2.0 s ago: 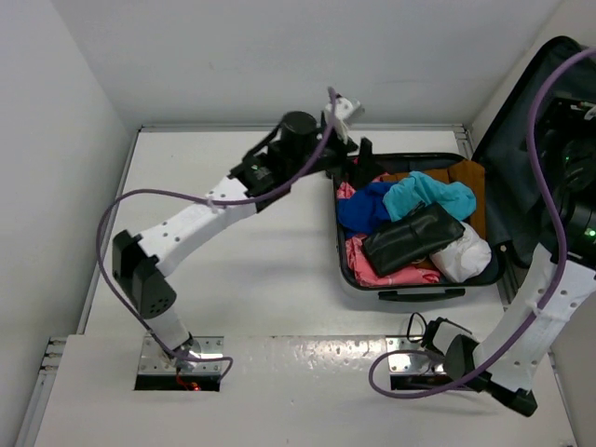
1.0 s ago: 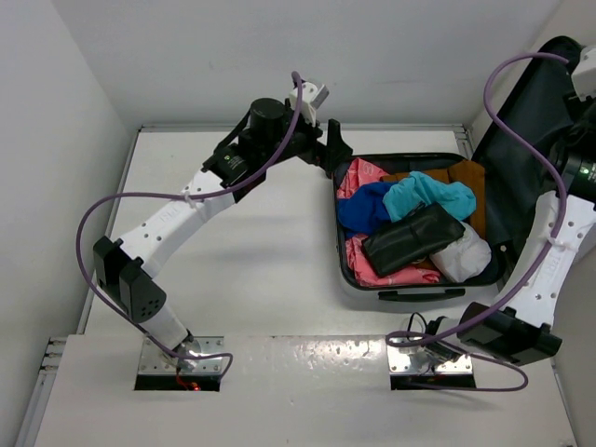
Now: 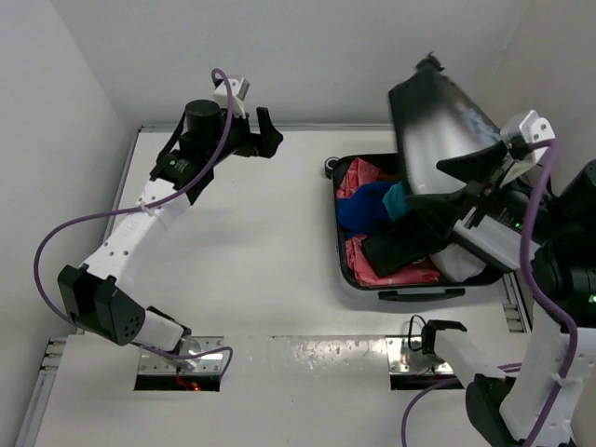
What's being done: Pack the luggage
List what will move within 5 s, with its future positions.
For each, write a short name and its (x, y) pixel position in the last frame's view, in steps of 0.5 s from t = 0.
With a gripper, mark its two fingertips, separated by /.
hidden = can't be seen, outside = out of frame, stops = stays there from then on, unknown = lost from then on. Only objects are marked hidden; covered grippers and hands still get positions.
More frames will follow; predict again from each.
space-print hard-shell suitcase: (432, 189) (424, 201) (420, 206) (419, 206) (404, 205) (324, 183) (318, 182) stops
robot's left gripper: (248, 129)/(279, 134) (236, 146)/(268, 150) (231, 156)/(262, 159) (221, 156)/(252, 156) (200, 160)/(227, 154) (166, 191)/(190, 177) (198, 252)/(212, 243) (215, 246)/(235, 233) (207, 190)/(225, 179) (202, 169)/(221, 158) (216, 172)/(231, 164)
robot's right gripper: (409, 189)/(437, 160) (475, 166)/(511, 162) (554, 191)/(585, 194) (515, 233)/(537, 236) (477, 261)/(493, 263) (365, 264)/(374, 257) (371, 248)/(386, 241) (389, 249)/(409, 246) (417, 167)/(444, 165) (428, 126)/(442, 133) (385, 124)/(395, 129)

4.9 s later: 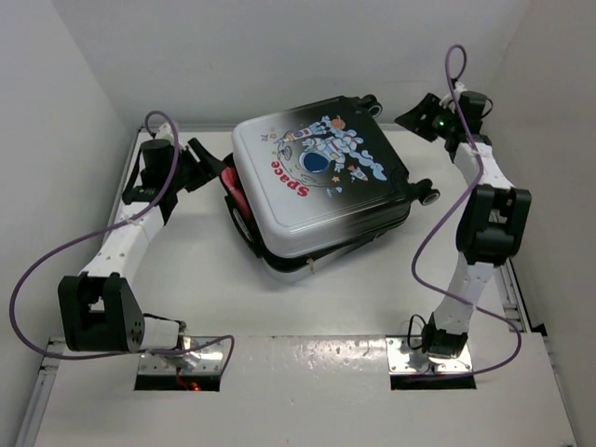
robot's left gripper: (209, 172)/(225, 163) (230, 179)/(241, 175) (234, 180)/(244, 178) (233, 187)/(242, 185) (219, 204)/(246, 200) (203, 215)/(227, 203) (230, 250)/(246, 240) (242, 242)/(254, 231) (248, 223)/(251, 219) stops
robot's right gripper: (397, 120)/(407, 125) (372, 132)/(381, 135) (368, 120)/(377, 122) (355, 110)/(362, 111) (343, 107)/(350, 108) (324, 105)/(336, 106) (394, 55)/(407, 54) (402, 202)/(416, 192) (384, 258)/(395, 254) (376, 253)/(388, 247) (377, 239)/(391, 235)

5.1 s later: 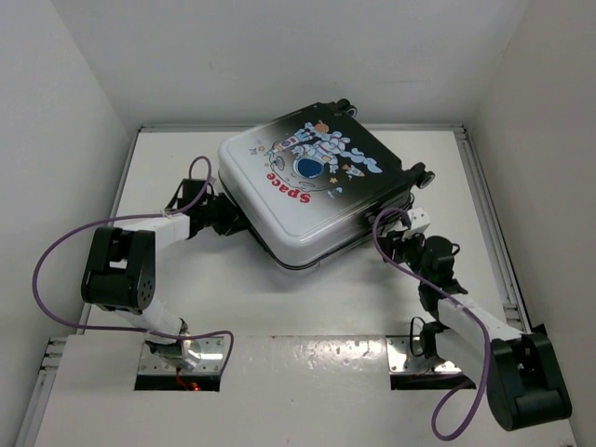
space-print hard-shell suitcase: (316, 183) (316, 183) (311, 184) (291, 184) (286, 167) (281, 151) (279, 146) (277, 144) (276, 146) (269, 159) (257, 172)
robot's left gripper: (247, 223)/(250, 220) (247, 223)/(250, 220) (238, 225)/(241, 222) (218, 223)/(220, 220) (212, 200)/(214, 197) (212, 183)/(214, 180) (210, 179)/(212, 176) (207, 175)/(208, 172) (193, 175)/(206, 161) (166, 141)/(186, 134) (130, 150)/(163, 149)
robot's right gripper: (378, 237)/(391, 232) (380, 228)/(383, 226) (388, 225)/(388, 225) (388, 220)/(388, 220) (380, 204)/(380, 204) (376, 174)/(376, 174) (363, 150)/(363, 150) (344, 127)/(344, 127) (360, 137)/(376, 134) (338, 163)/(354, 154) (302, 230)/(314, 208)

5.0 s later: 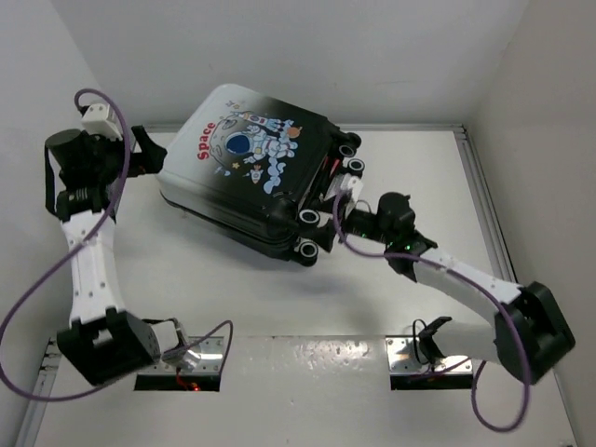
robot's left gripper: (130, 150)/(163, 149) (142, 184)/(177, 190) (153, 192)/(182, 196) (147, 193)/(176, 194) (139, 197)/(166, 195) (143, 200)/(169, 197) (144, 200)/(170, 196) (148, 206)/(173, 202) (145, 204)/(171, 200) (126, 201)/(149, 191) (124, 202)/(144, 190)
robot's right gripper: (302, 231)/(314, 208) (343, 209)/(368, 192) (361, 151)/(385, 131) (347, 152)/(362, 130) (336, 152)/(346, 136) (342, 142)/(349, 131) (351, 147)/(358, 136) (349, 145)/(357, 135) (344, 144)/(356, 128) (367, 126)/(391, 113) (391, 144)/(404, 146)

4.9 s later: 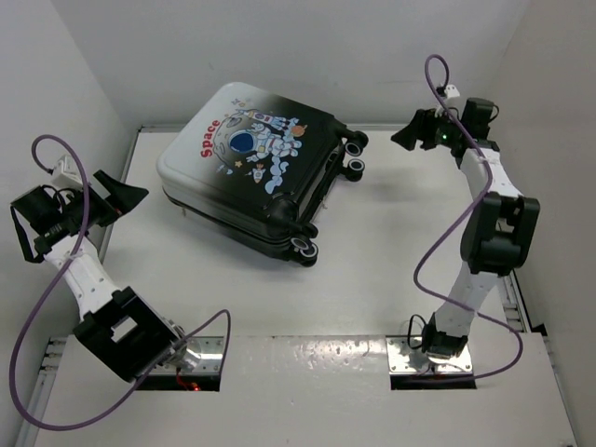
space-print hard-shell suitcase: (256, 171) (256, 171) (255, 172) (256, 174) (264, 170) (280, 158) stops
robot's left gripper: (125, 202)/(144, 190) (122, 208)/(141, 195) (117, 219)/(136, 202) (149, 244)/(155, 226) (198, 239)/(202, 224) (210, 204)/(217, 188) (138, 179)/(160, 163) (126, 196)/(155, 185) (130, 204)/(159, 194) (128, 209)/(152, 196) (128, 216)/(148, 202)
robot's right gripper: (394, 137)/(411, 133) (373, 150)/(377, 155) (347, 145)/(350, 149) (344, 176)/(345, 178) (345, 203)/(345, 205) (365, 197)/(365, 199) (412, 177)/(424, 181) (346, 261)/(347, 260) (314, 264)/(318, 260) (278, 241)/(292, 236) (285, 231)/(302, 229)

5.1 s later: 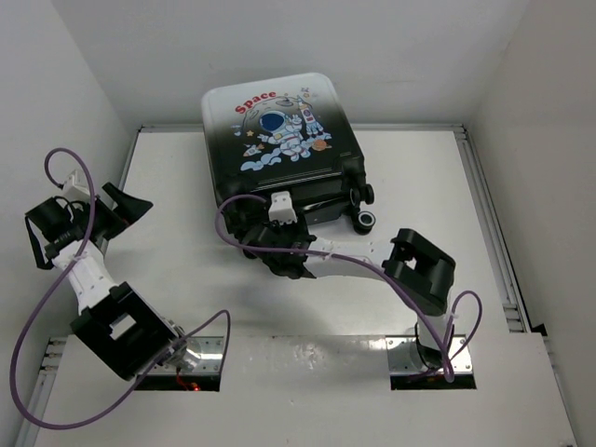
robot's left gripper: (129, 216)/(149, 203) (130, 217)/(149, 203) (132, 218)/(150, 205) (131, 217)/(150, 204) (133, 219)/(152, 206) (134, 221)/(153, 208) (137, 223)/(154, 209) (137, 224)/(154, 209) (139, 225)/(155, 210) (139, 220)/(157, 208) (136, 210)/(160, 209)
robot's right gripper: (285, 227)/(302, 225) (296, 216)/(311, 215) (329, 213)/(344, 213) (319, 228)/(339, 225) (295, 219)/(314, 218) (299, 214)/(315, 214) (296, 214)/(316, 213) (296, 213)/(314, 213) (318, 197)/(333, 199) (325, 210)/(349, 209) (332, 216)/(341, 202)

